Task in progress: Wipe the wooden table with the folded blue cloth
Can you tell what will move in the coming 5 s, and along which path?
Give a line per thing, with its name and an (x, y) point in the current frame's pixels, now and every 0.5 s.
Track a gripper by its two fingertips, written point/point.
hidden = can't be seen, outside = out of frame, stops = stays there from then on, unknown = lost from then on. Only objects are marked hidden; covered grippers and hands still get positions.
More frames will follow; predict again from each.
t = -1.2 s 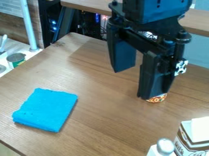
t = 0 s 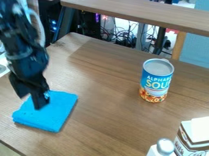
folded blue cloth: (46, 109) (45, 109) (44, 109) (54, 98) (72, 88) (87, 80) (93, 75) (79, 93) (75, 99) (73, 102) (74, 102)
black robot gripper: (23, 97)/(39, 108) (32, 104)/(49, 114) (42, 112)/(59, 121) (52, 101)/(69, 109) (72, 90)/(88, 98) (89, 80)/(104, 88) (94, 76)/(109, 83) (80, 94)/(95, 103) (76, 100)/(91, 111) (75, 103)/(89, 115) (76, 99)/(90, 111)

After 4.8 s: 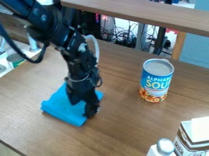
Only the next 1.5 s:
folded blue cloth: (72, 104) (77, 100) (81, 96) (86, 92)
black robot gripper: (74, 105)/(88, 117) (80, 92)/(94, 103) (85, 79)/(100, 88) (91, 67)/(107, 74)

